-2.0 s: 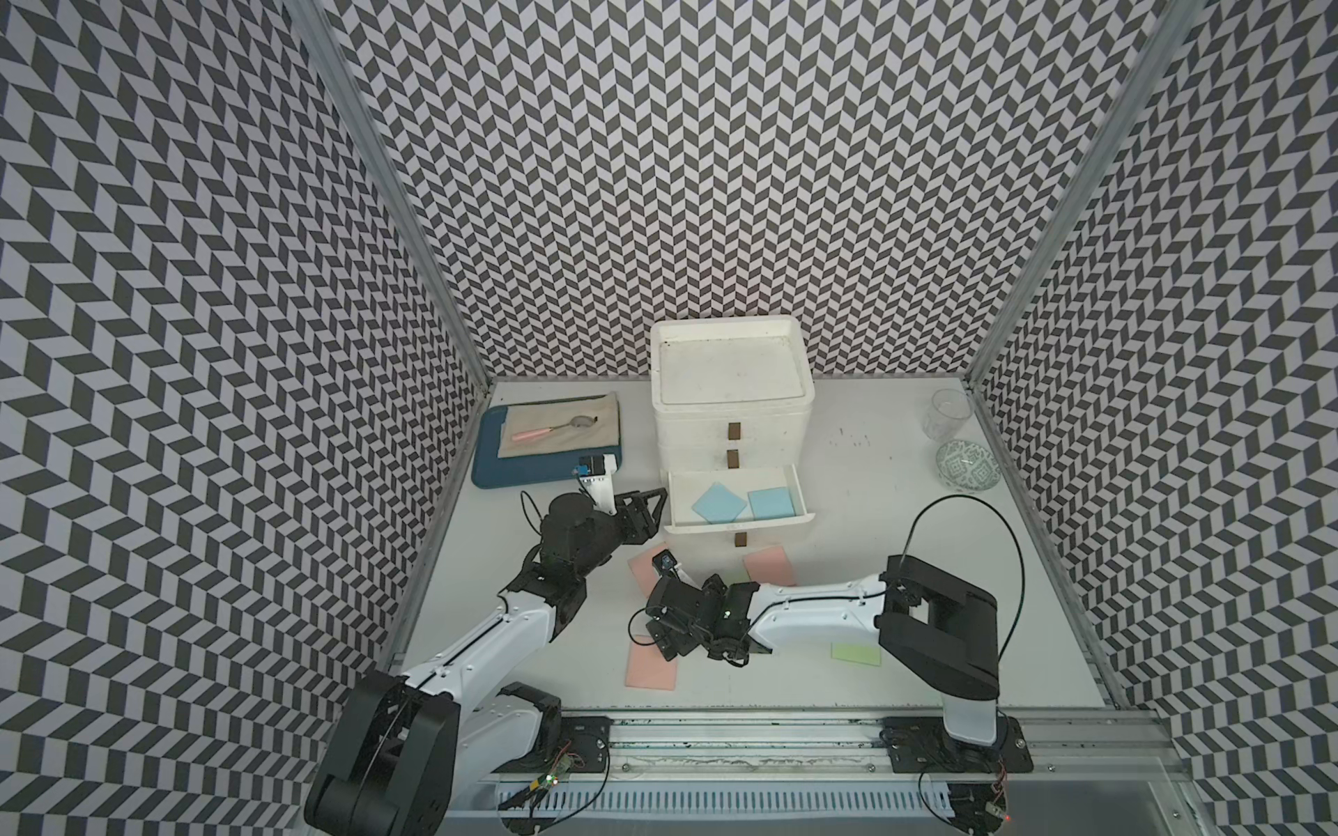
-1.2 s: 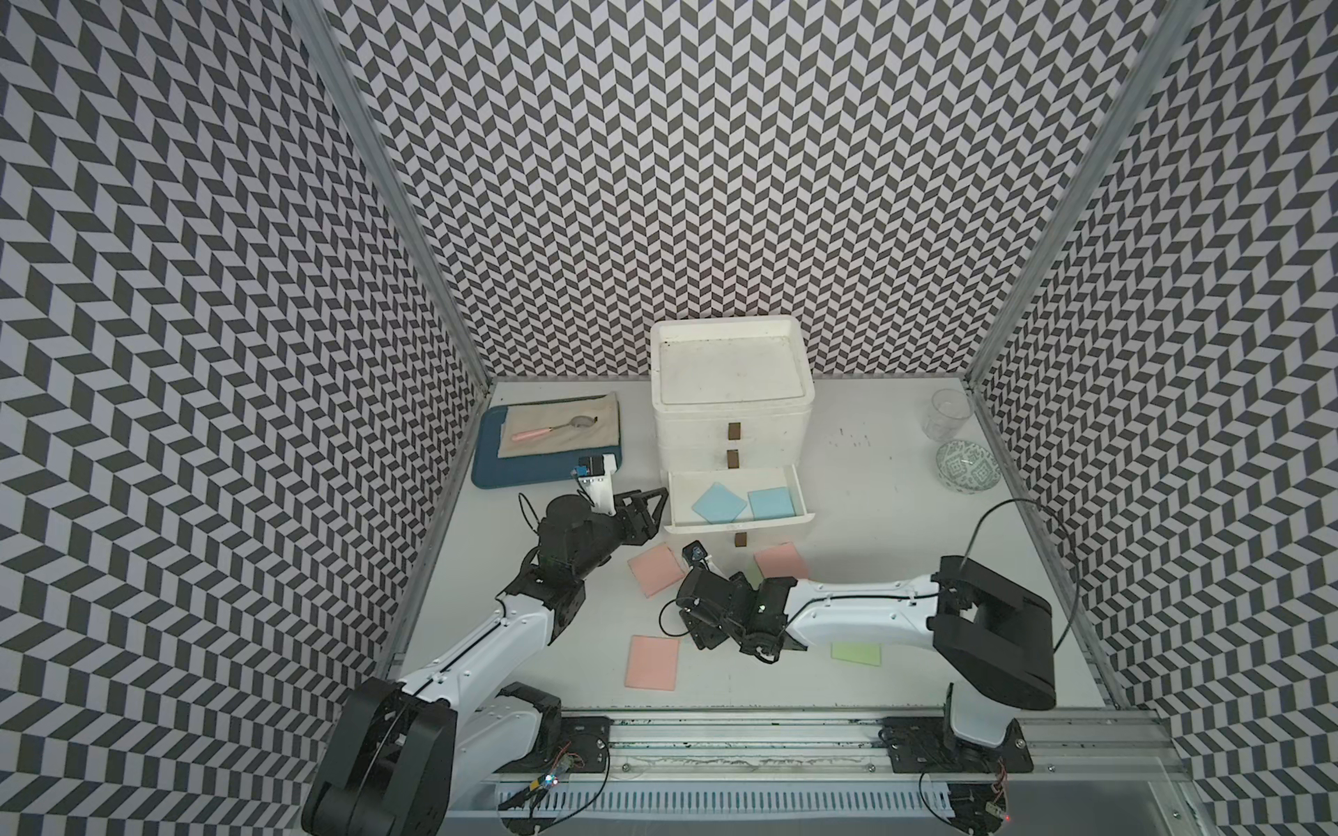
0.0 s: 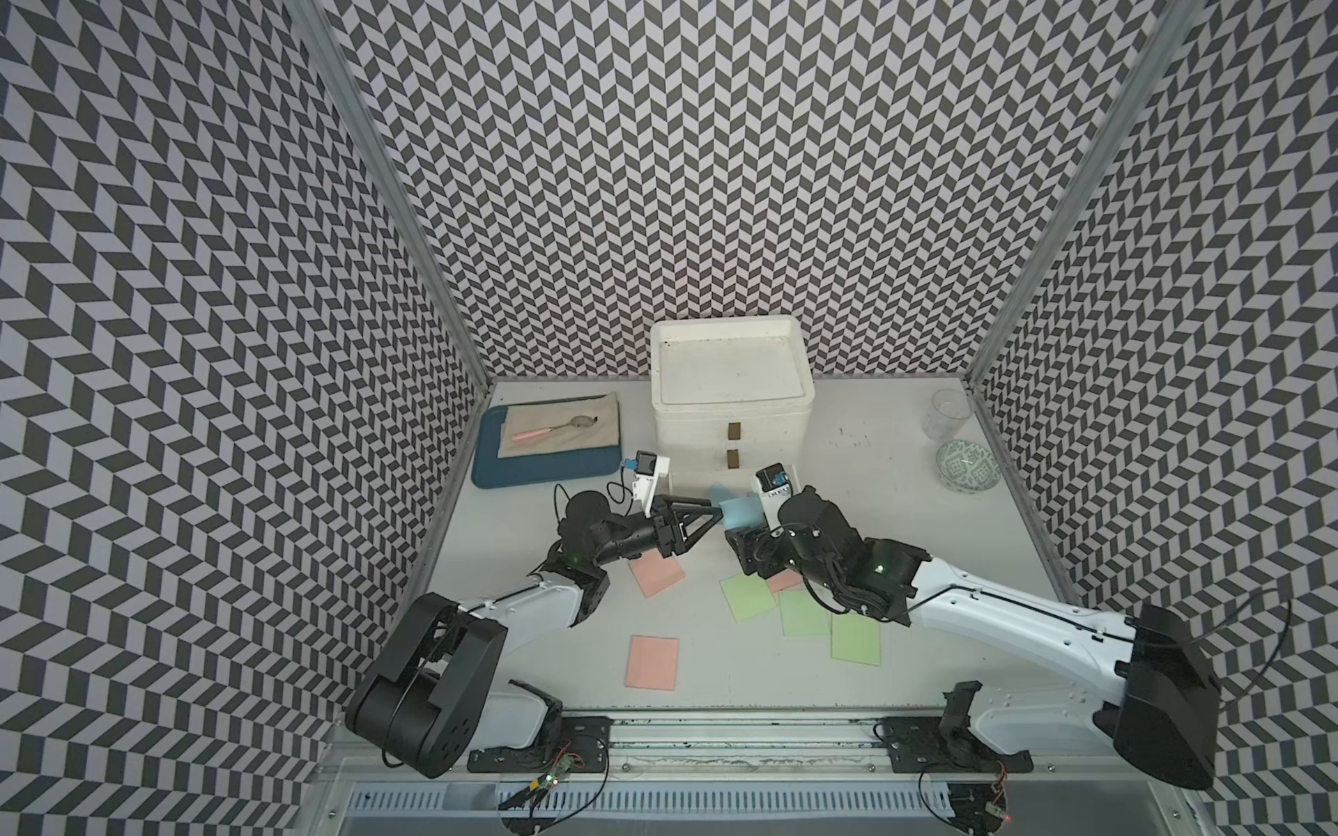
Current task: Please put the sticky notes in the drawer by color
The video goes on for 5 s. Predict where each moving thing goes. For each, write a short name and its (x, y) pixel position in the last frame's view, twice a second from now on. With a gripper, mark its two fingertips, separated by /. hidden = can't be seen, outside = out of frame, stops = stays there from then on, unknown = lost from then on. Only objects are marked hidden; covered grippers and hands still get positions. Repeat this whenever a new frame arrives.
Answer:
blue sticky note: (740, 514) (730, 516) (742, 516) (727, 510) (734, 500) (740, 497) (744, 470) (734, 484) (723, 498) stops
robot's left gripper: (711, 504)/(722, 513) (720, 513)/(726, 519) (722, 514)/(723, 514) (712, 500)/(712, 500) (714, 489)/(714, 489) (721, 486)/(721, 486) (687, 483)/(700, 481) (660, 493)/(679, 493) (659, 493)/(678, 494) (657, 497)/(677, 497) (660, 504)/(680, 504)
robot's right gripper: (727, 534)/(765, 516) (715, 536)/(751, 517) (725, 534)/(767, 514) (757, 521)/(782, 508) (758, 532)/(762, 525) (758, 521)/(759, 519) (758, 489)/(760, 489) (717, 500)/(719, 500) (715, 512)/(720, 513) (729, 498)/(754, 496) (735, 560)/(761, 553)

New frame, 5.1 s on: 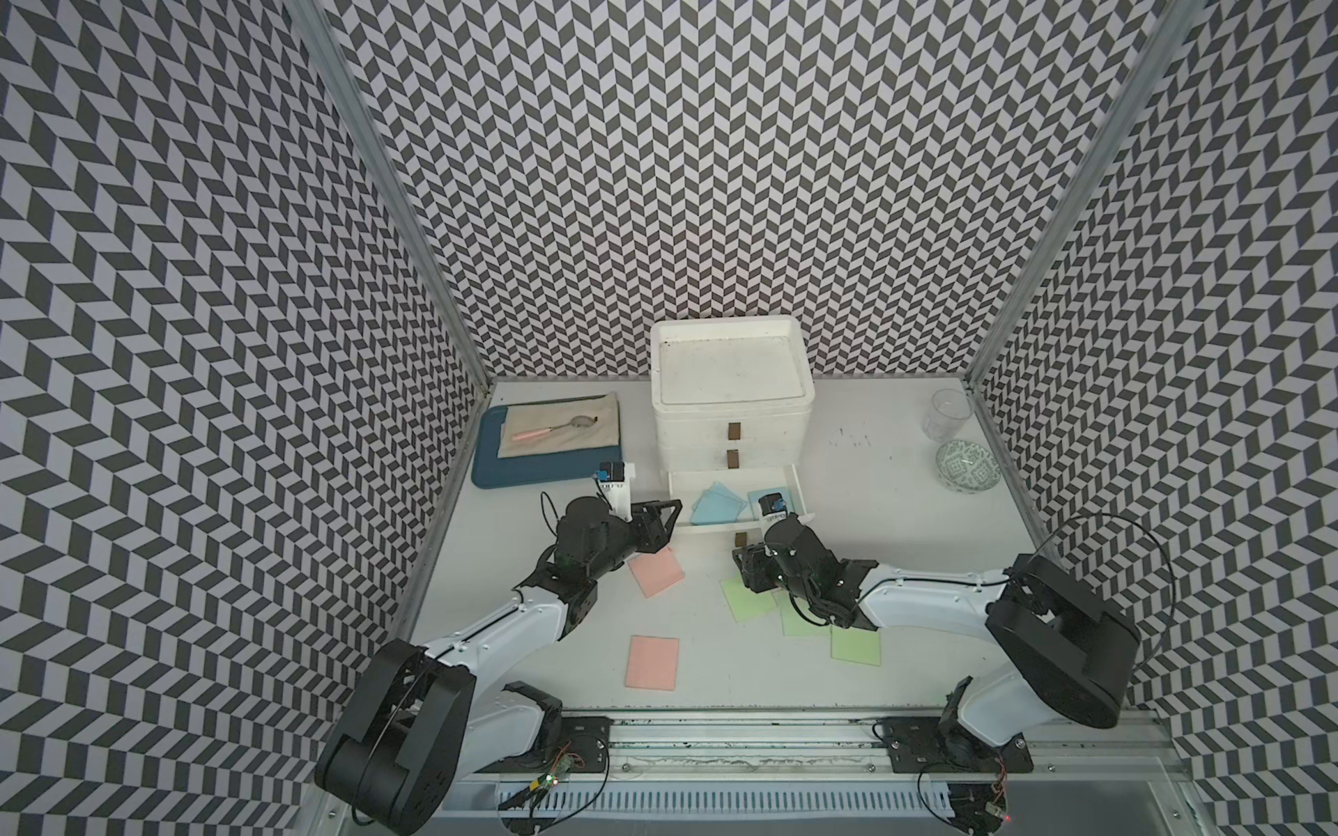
blue sticky note: (717, 506) (717, 504) (714, 498) (711, 489) (708, 479) (707, 474) (707, 474) (707, 473) (707, 470) hidden hidden
white drawer with brown handle: (738, 504) (738, 502) (735, 497) (733, 489) (731, 479) (730, 474) stops
robot's right gripper: (734, 553)/(759, 547) (731, 540)/(751, 536) (738, 533)/(744, 533) (731, 520)/(733, 520) (732, 496)/(734, 496) (728, 483)/(732, 483) (737, 485)/(745, 484) (735, 505)/(743, 504) (732, 483)/(739, 482) (739, 478)/(750, 478) (715, 473)/(735, 472)

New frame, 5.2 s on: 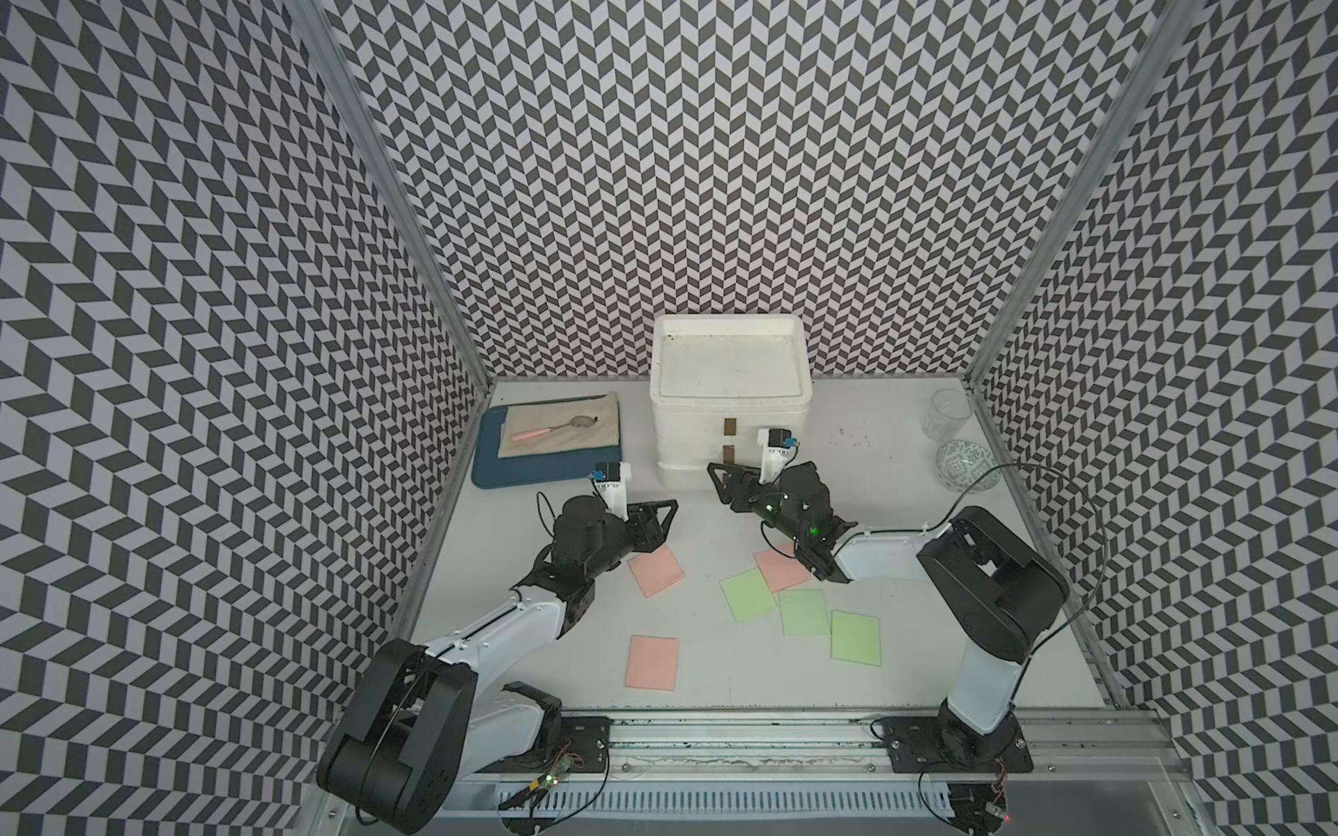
white drawer with brown handle: (730, 437) (730, 437) (730, 437) (738, 450) (747, 472) stops
robot's left gripper: (656, 505)/(676, 504) (654, 501)/(673, 500) (655, 502)/(673, 500) (656, 501)/(674, 499) (656, 501)/(674, 499) (656, 502)/(674, 500) (655, 501)/(674, 500) (670, 502)/(689, 505) (678, 507)/(699, 510) (600, 502)/(620, 494) (586, 508)/(605, 499)
robot's right gripper: (711, 464)/(729, 465) (721, 455)/(735, 462) (723, 455)/(726, 457) (740, 475)/(741, 475) (749, 513)/(751, 513) (752, 528)/(753, 528) (757, 520)/(777, 521) (792, 586)/(834, 588) (737, 657)/(788, 639) (630, 687)/(684, 663) (622, 673)/(677, 652)

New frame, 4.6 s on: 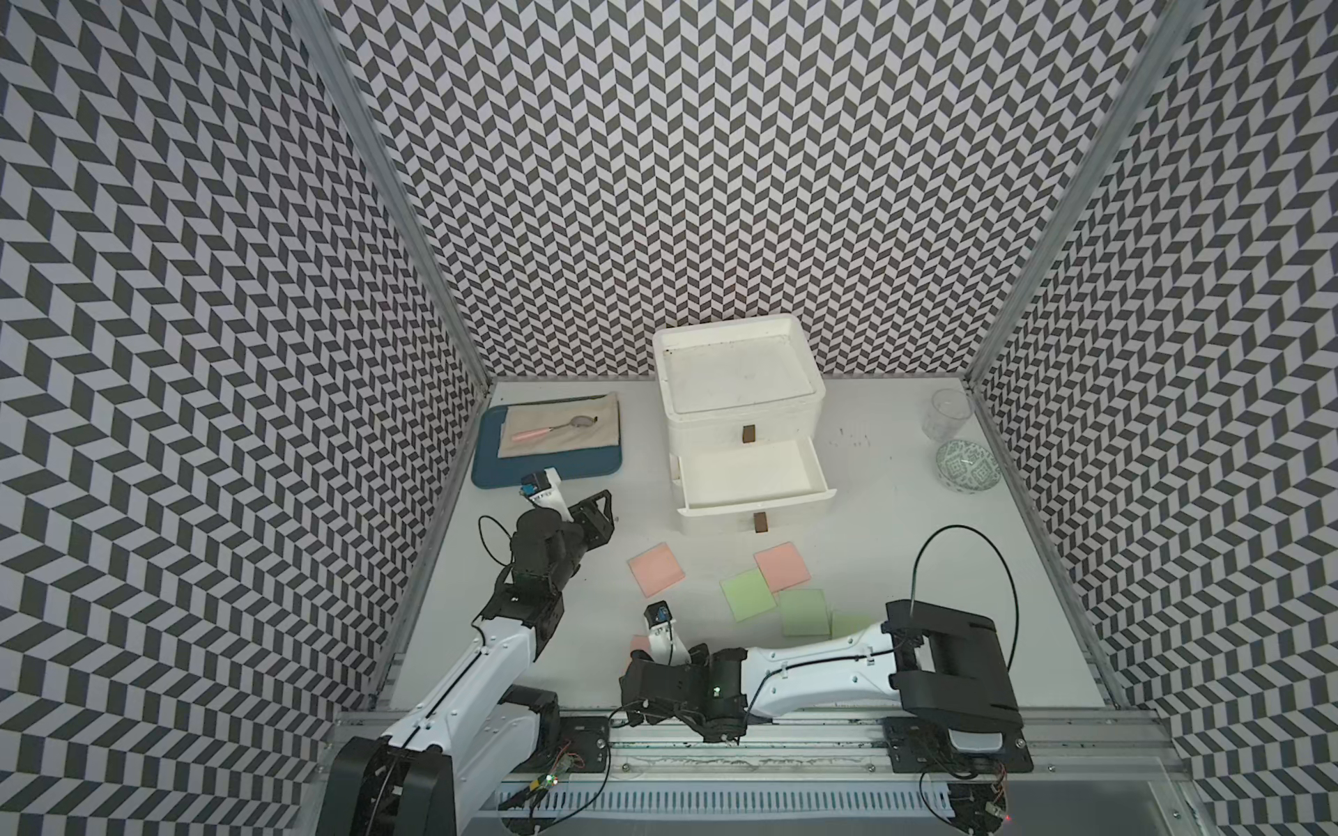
pink sticky note: (652, 663) (646, 660) (662, 650) (677, 640) (682, 633) hidden (723, 591) (742, 553) (752, 541) (747, 525) (748, 496)
robot's left gripper: (589, 503)/(609, 494) (587, 509)/(606, 500) (590, 508)/(609, 500) (592, 507)/(610, 499) (595, 510)/(613, 502) (597, 509)/(615, 501) (610, 507)/(627, 501) (703, 524)/(712, 525) (745, 534)/(748, 535) (723, 507)/(724, 507) (731, 482)/(733, 482)
robot's right gripper: (625, 686)/(679, 663) (621, 669)/(677, 650) (613, 672)/(669, 650) (646, 661)/(701, 642) (665, 649)/(718, 629) (666, 647)/(707, 626) (704, 635)/(739, 613) (728, 566)/(760, 543) (734, 564)/(767, 539) (771, 523)/(808, 503) (760, 536)/(762, 525)

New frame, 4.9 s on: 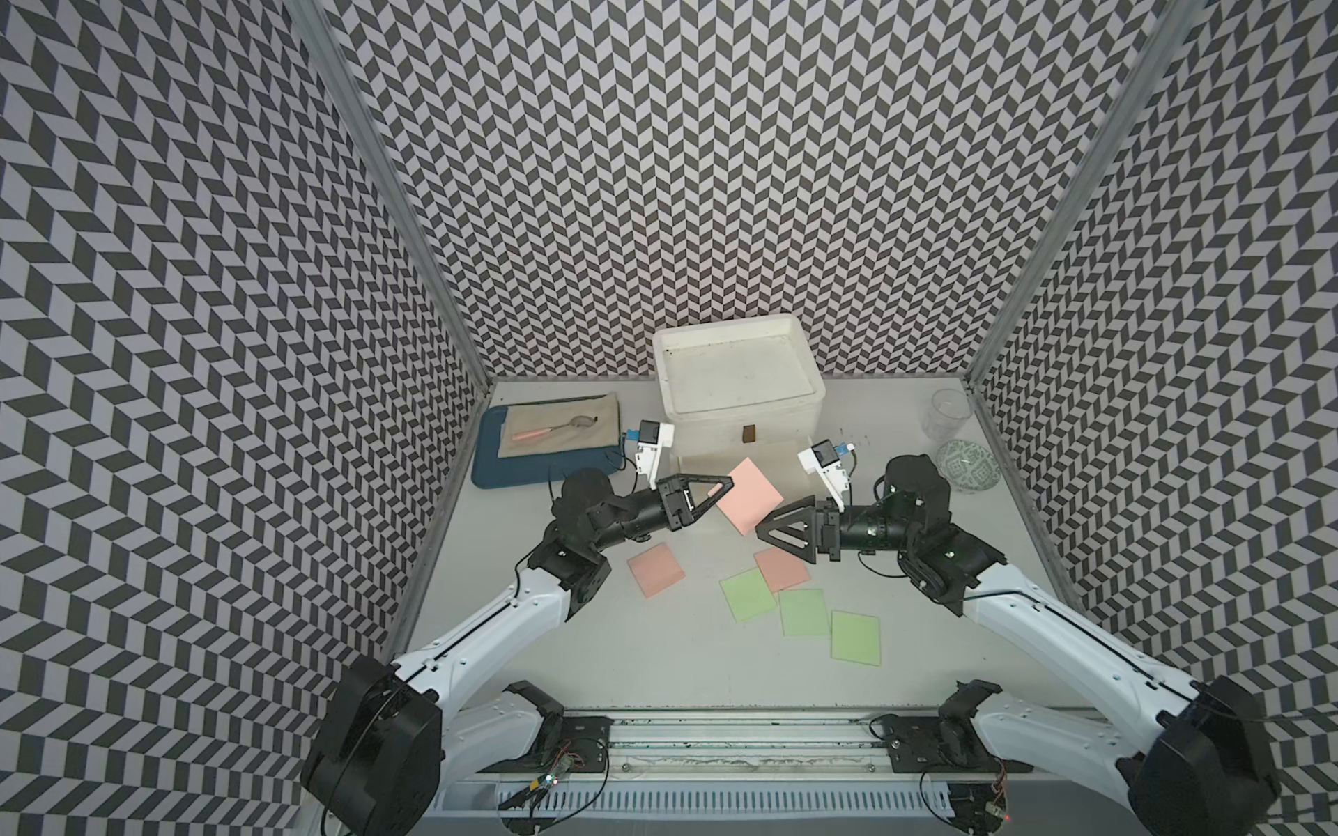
pink sticky note: (748, 495) (748, 497) (757, 481) (764, 463) (770, 448) (784, 474) stops
robot's left gripper: (730, 482)/(732, 482) (732, 483)/(733, 483) (732, 486)/(733, 486) (689, 481)/(703, 478) (653, 504)/(673, 500) (633, 520)/(667, 513) (625, 543)/(672, 535) (624, 564)/(672, 549) (624, 569)/(668, 546) (624, 572)/(667, 551) (621, 574)/(656, 556)
robot's right gripper: (759, 532)/(764, 521) (772, 516)/(773, 508) (769, 511)/(769, 509) (785, 469)/(787, 468) (782, 454)/(785, 454) (788, 474)/(796, 475) (800, 468)/(832, 465) (817, 513)/(853, 505) (820, 508)/(857, 497) stops

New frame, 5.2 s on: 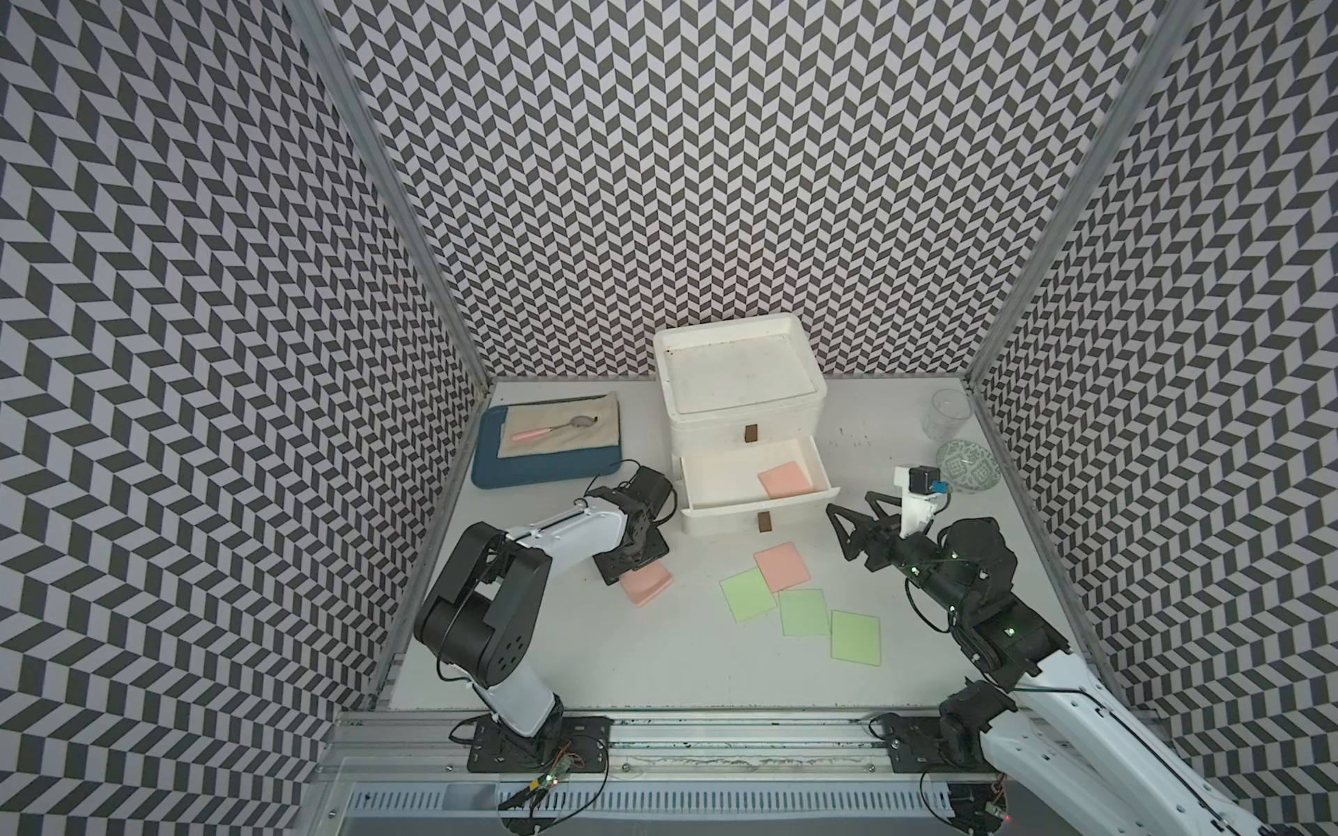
pink sticky note: (646, 579) (630, 577) (633, 557) (640, 536) (648, 516) (650, 514) (687, 495) (727, 474) (720, 486) stops
robot's left gripper: (614, 578)/(648, 559) (597, 573)/(633, 552) (601, 541)/(638, 518) (608, 506)/(646, 481) (608, 501)/(646, 476) (609, 500)/(649, 475) (615, 485)/(666, 468) (636, 486)/(684, 485) (631, 502)/(678, 505) stops
robot's right gripper: (828, 507)/(865, 496) (807, 520)/(842, 506) (726, 570)/(747, 542) (669, 547)/(684, 526) (658, 522)/(674, 509) (667, 509)/(669, 507) (756, 466)/(759, 465) (744, 475)/(746, 475) (715, 479)/(733, 478) (782, 517)/(818, 507) (774, 569)/(815, 555)

